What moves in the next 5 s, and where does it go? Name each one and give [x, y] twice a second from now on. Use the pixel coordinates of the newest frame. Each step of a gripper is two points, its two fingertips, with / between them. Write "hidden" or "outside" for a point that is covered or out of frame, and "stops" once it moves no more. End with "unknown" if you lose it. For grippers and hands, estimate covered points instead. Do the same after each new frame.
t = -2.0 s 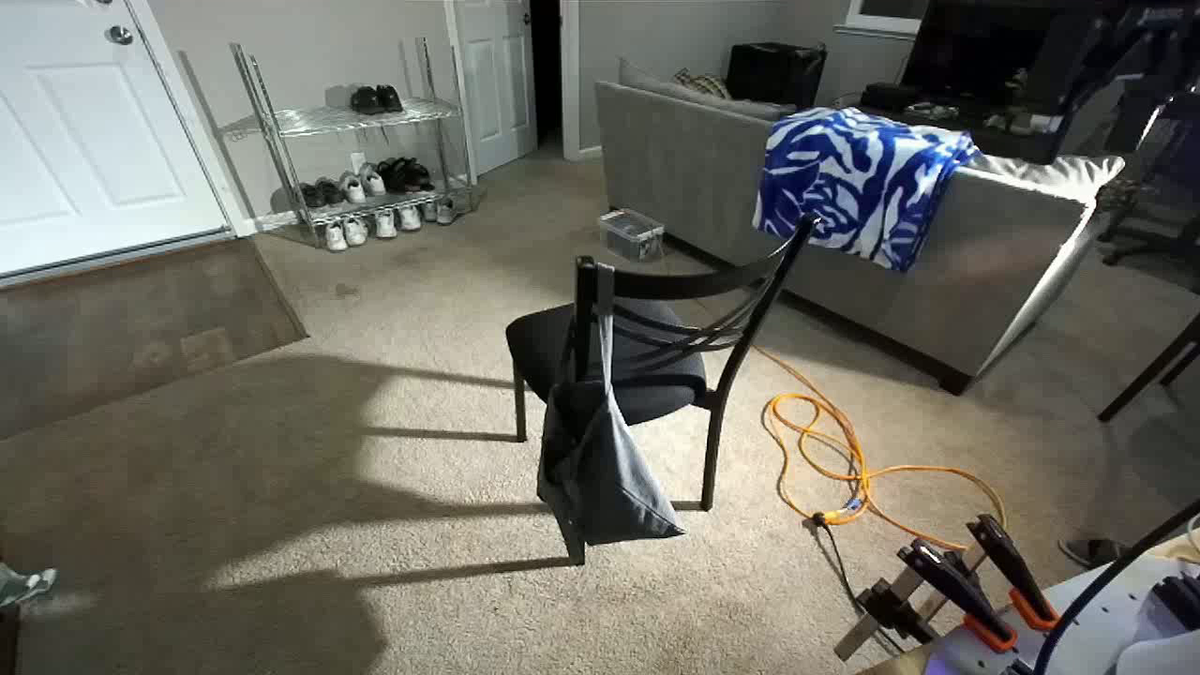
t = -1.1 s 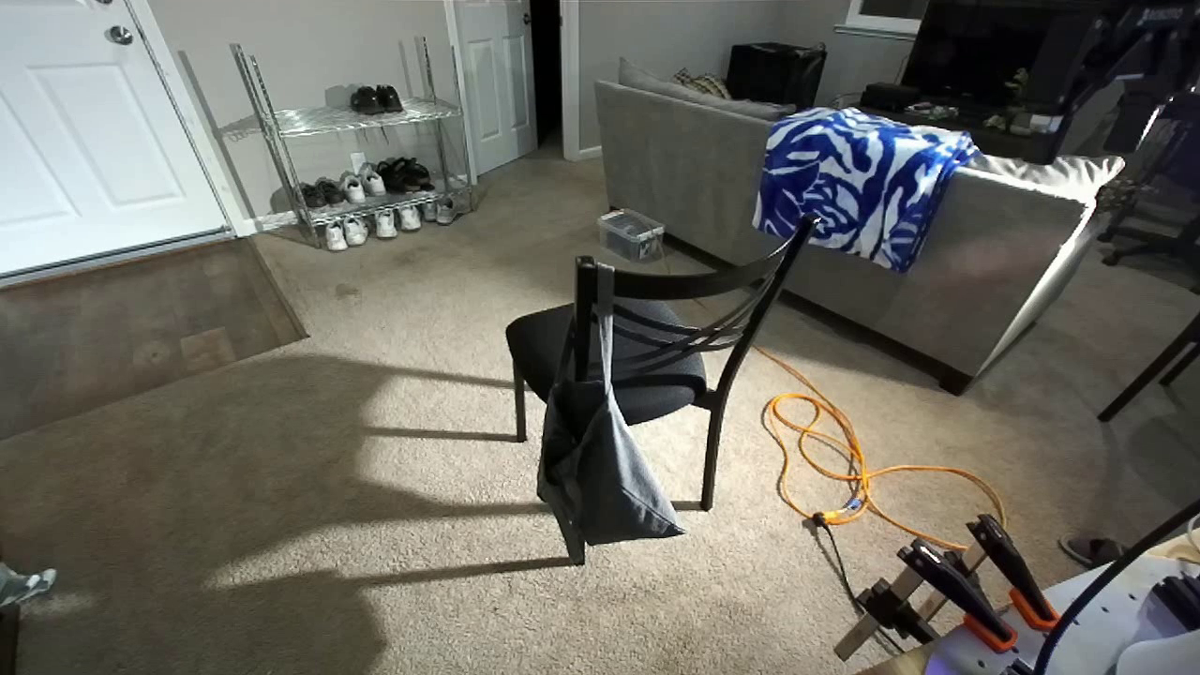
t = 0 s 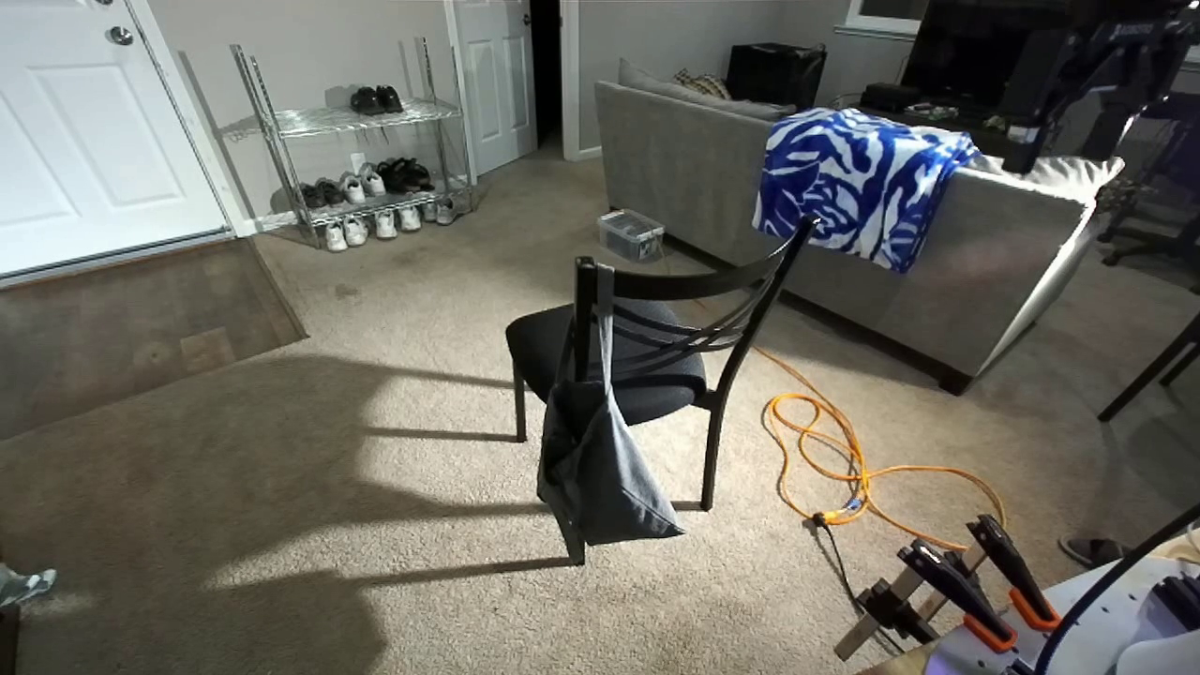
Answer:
gripper: [1095, 157]/[1020, 170] [866, 215]/[809, 236] [725, 230]/[673, 251] [716, 229]/[665, 250] [677, 232]/[644, 264] [643, 232]/[634, 273] [618, 263]/[632, 306] [613, 266]/[644, 308] [605, 256]/[648, 294] [594, 261]/[644, 296] [591, 276]/[644, 309]

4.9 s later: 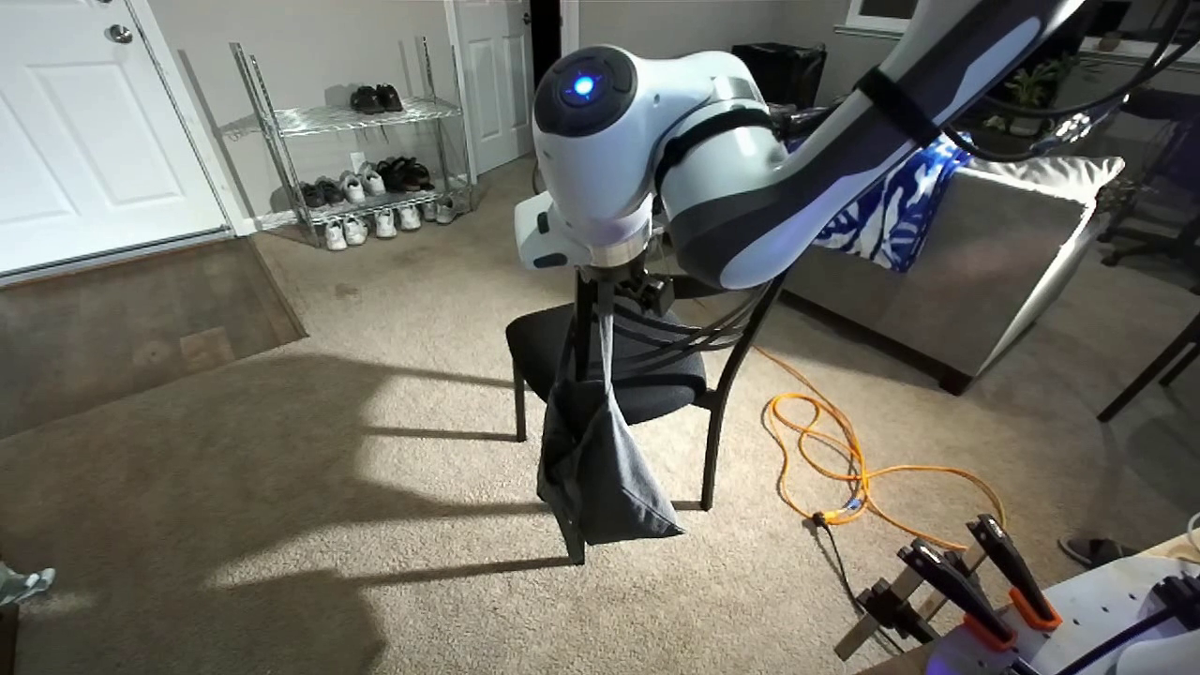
gripper: [591, 276]/[644, 309] [597, 286]/[653, 314] [575, 370]/[637, 379] [560, 397]/[620, 383] [581, 370]/[634, 346] [613, 345]/[660, 317] [612, 343]/[657, 314] [591, 324]/[639, 302] [603, 328]/[648, 308] [604, 327]/[649, 308] [589, 324]/[634, 306]

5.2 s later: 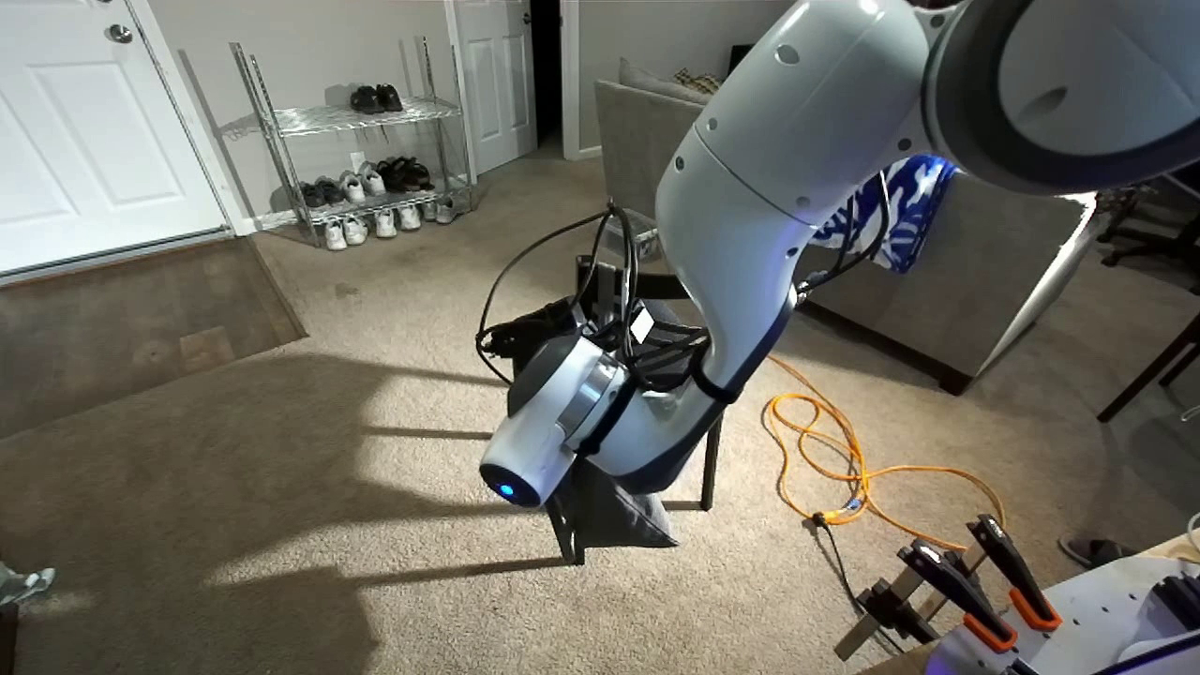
gripper: [592, 322]/[637, 304] [607, 318]/[651, 300] [617, 311]/[659, 291] [615, 315]/[655, 292] [618, 328]/[658, 301] [624, 326]/[665, 297] [639, 331]/[679, 303] [647, 336]/[688, 308] [632, 340]/[673, 312] [625, 330]/[667, 304] [646, 324]/[687, 300]

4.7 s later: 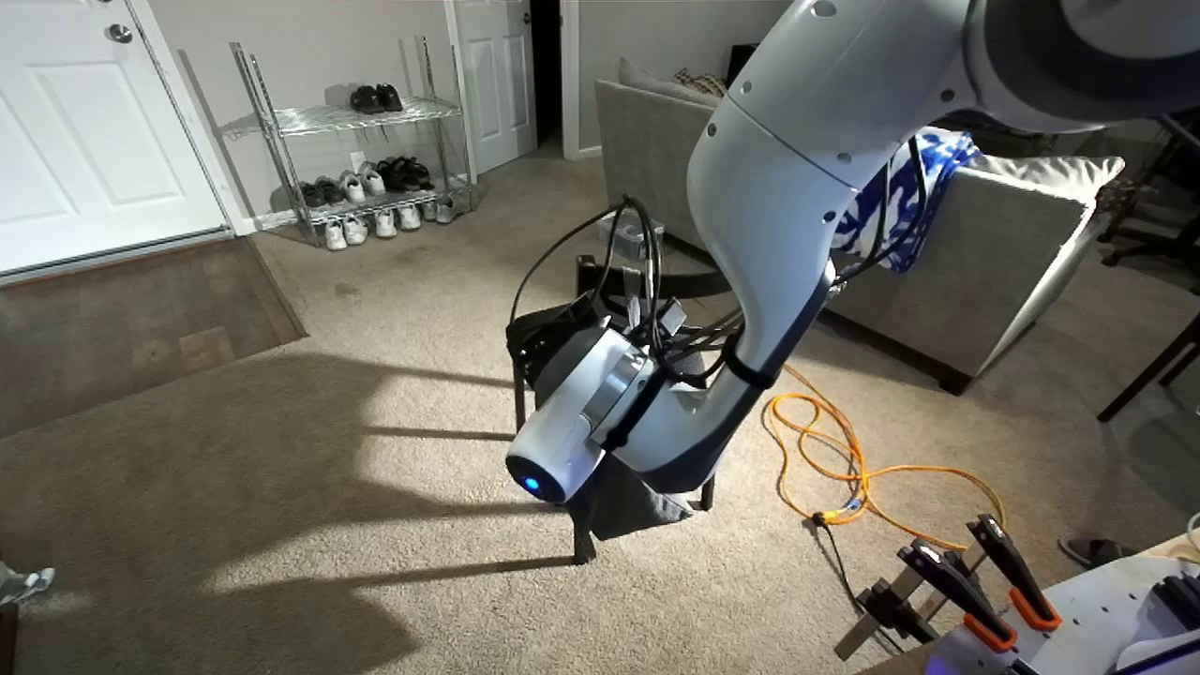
gripper: [631, 328]/[672, 302] [649, 323]/[689, 299] [627, 329]/[669, 305] [606, 332]/[649, 309] [584, 341]/[629, 318] [606, 334]/[649, 312] [618, 327]/[661, 306] [634, 321]/[674, 299] [636, 321]/[673, 294] [640, 322]/[673, 289] [654, 319]/[679, 279]

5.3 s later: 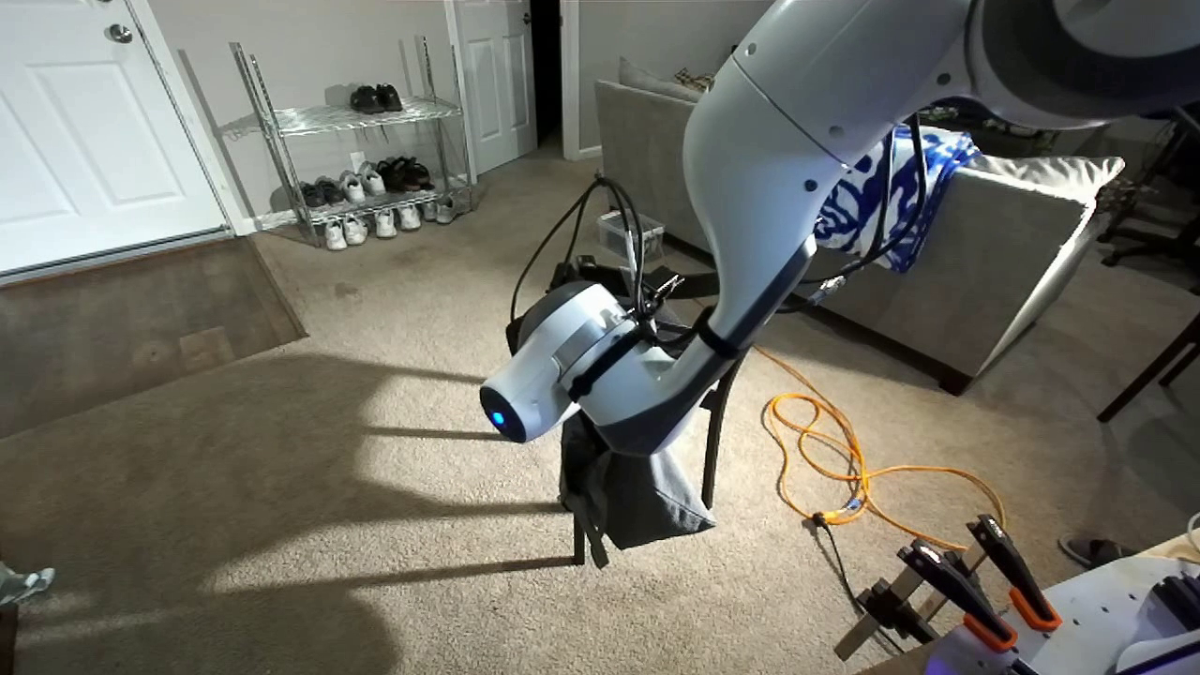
gray fabric tote bag: [628, 459] [633, 462] [656, 452] [648, 444] [645, 436] [647, 414] [643, 415] [640, 416] [627, 417] [583, 439] [624, 450]
gripper: [653, 319]/[676, 277] [661, 295]/[680, 248] [671, 263]/[685, 211] [667, 241]/[677, 187] [666, 220]/[677, 166] [671, 191]/[685, 135] [660, 178]/[676, 120] [647, 166]/[668, 107] [612, 154]/[638, 91] [592, 141]/[621, 71] [637, 155]/[675, 85]

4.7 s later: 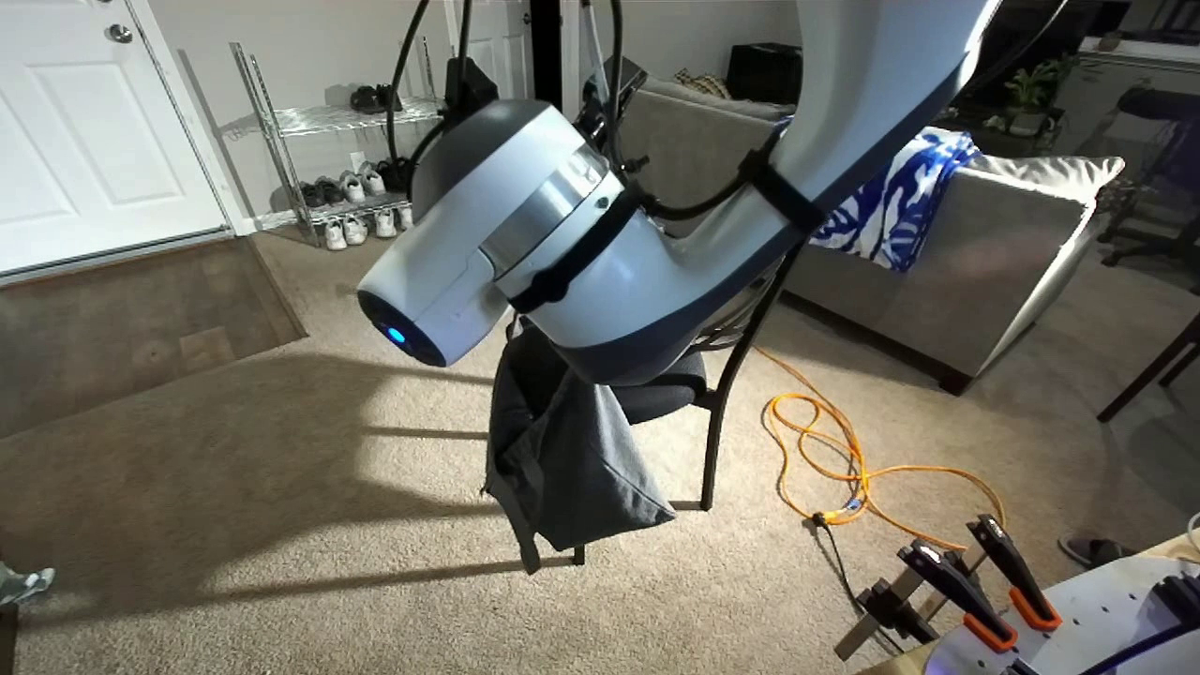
gray fabric tote bag: [568, 450] [651, 450] [691, 480] [743, 512] [789, 536] [792, 558] [792, 542] [800, 507] [804, 502] [812, 498] [802, 500]
gripper: [604, 143]/[635, 73] [657, 160]/[699, 89] [740, 197]/[794, 130] [821, 250]/[883, 192] [873, 302]/[937, 247] [891, 331]/[952, 276] [890, 321]/[950, 264] [888, 302]/[944, 244] [893, 277]/[949, 218] [892, 277]/[948, 218] [895, 266]/[948, 207]

